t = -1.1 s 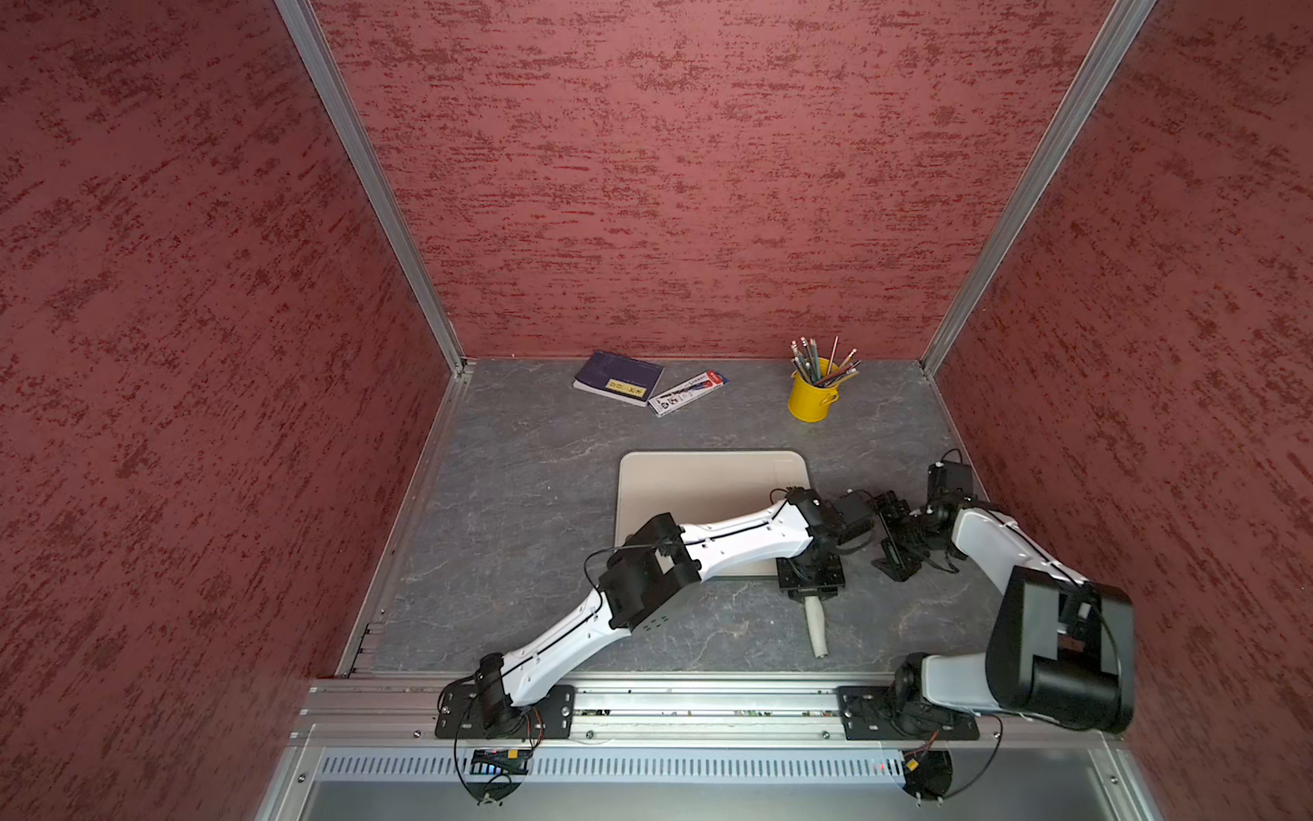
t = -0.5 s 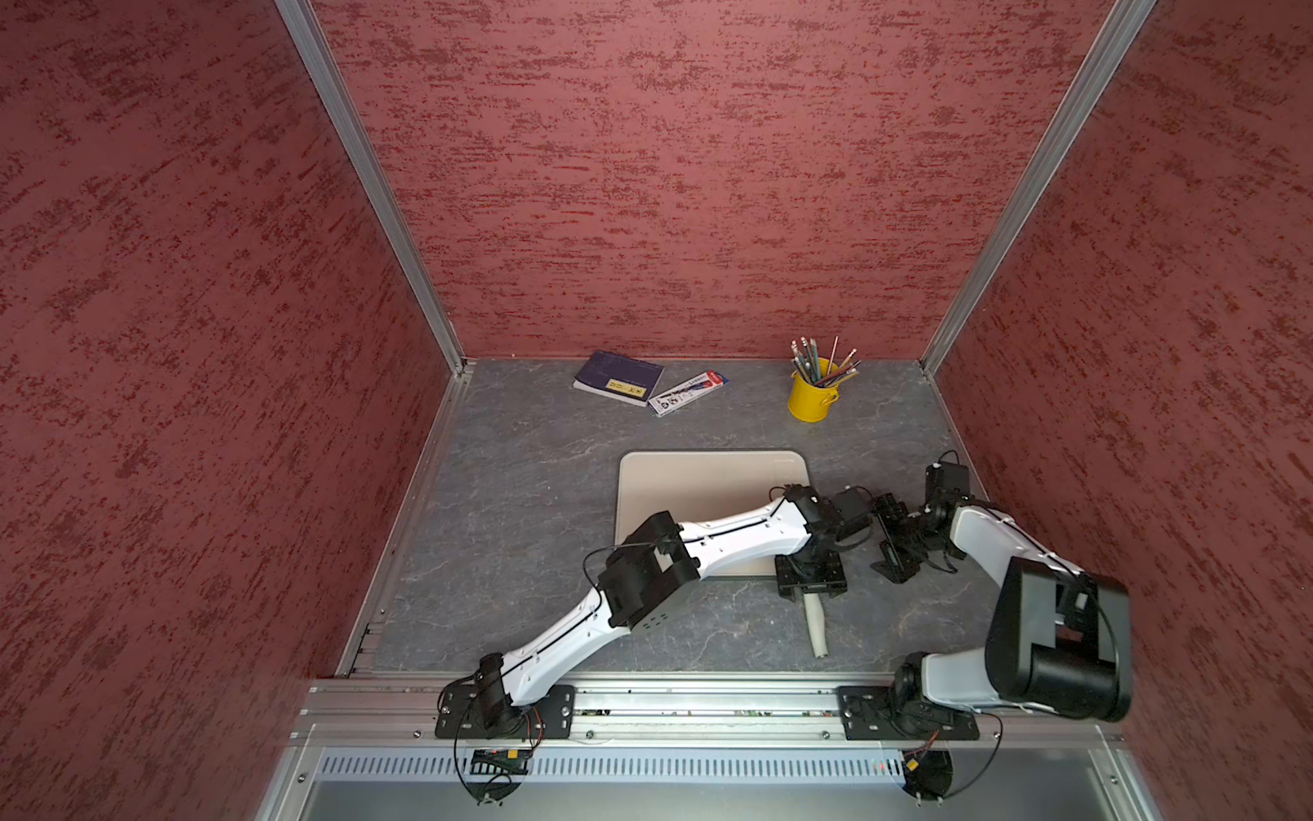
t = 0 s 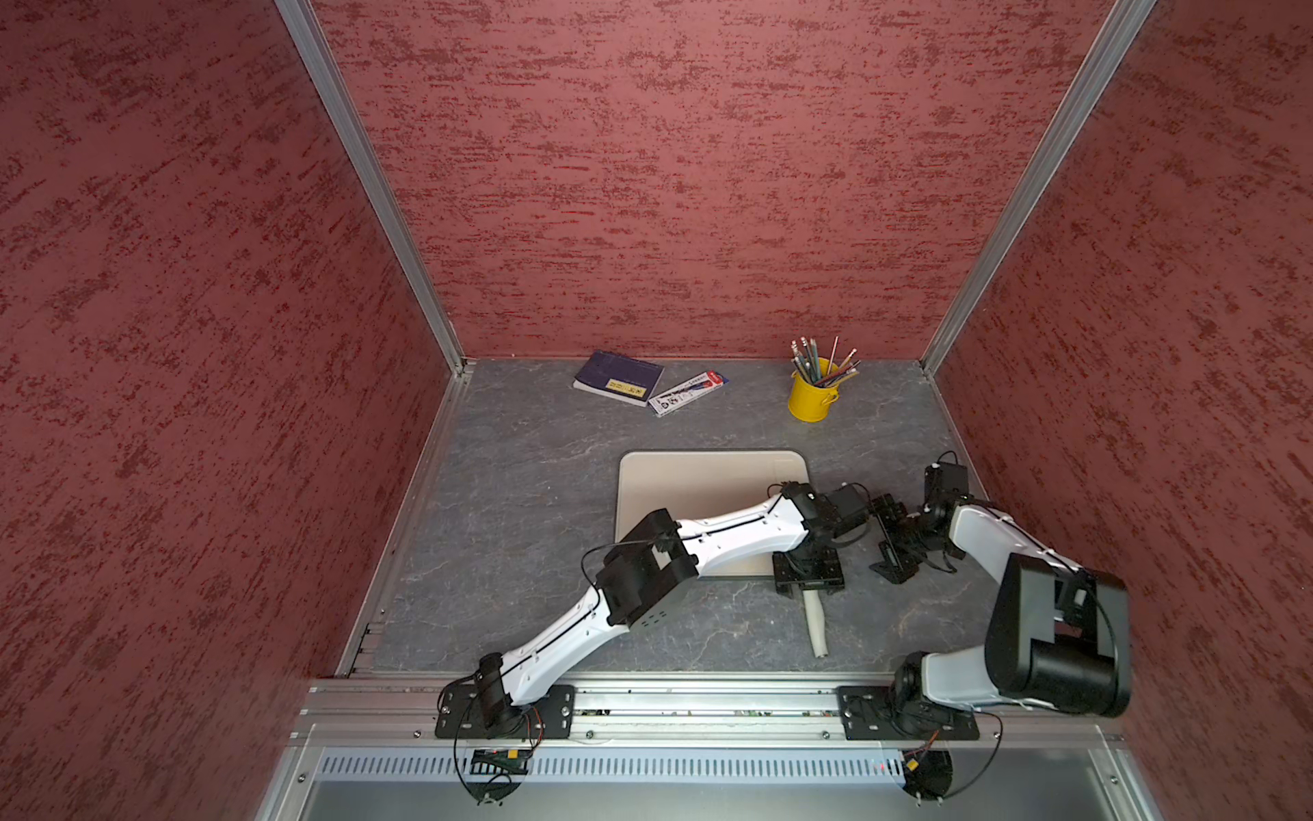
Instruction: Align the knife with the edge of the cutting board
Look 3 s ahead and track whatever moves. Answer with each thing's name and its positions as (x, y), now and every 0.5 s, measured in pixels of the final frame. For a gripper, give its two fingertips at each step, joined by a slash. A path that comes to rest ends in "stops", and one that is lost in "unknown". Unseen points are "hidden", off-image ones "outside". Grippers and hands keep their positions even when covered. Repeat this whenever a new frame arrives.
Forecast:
robot's left gripper: (793, 595)/(829, 592) (767, 559)/(804, 556) (553, 499)/(599, 480) (495, 498)/(543, 478) (501, 461)/(549, 452) (514, 460)/(562, 456) (515, 458)/(562, 455)
robot's right gripper: (852, 517)/(872, 565) (853, 517)/(874, 565) (874, 504)/(899, 551) (856, 470)/(905, 486) (844, 459)/(893, 466) stops

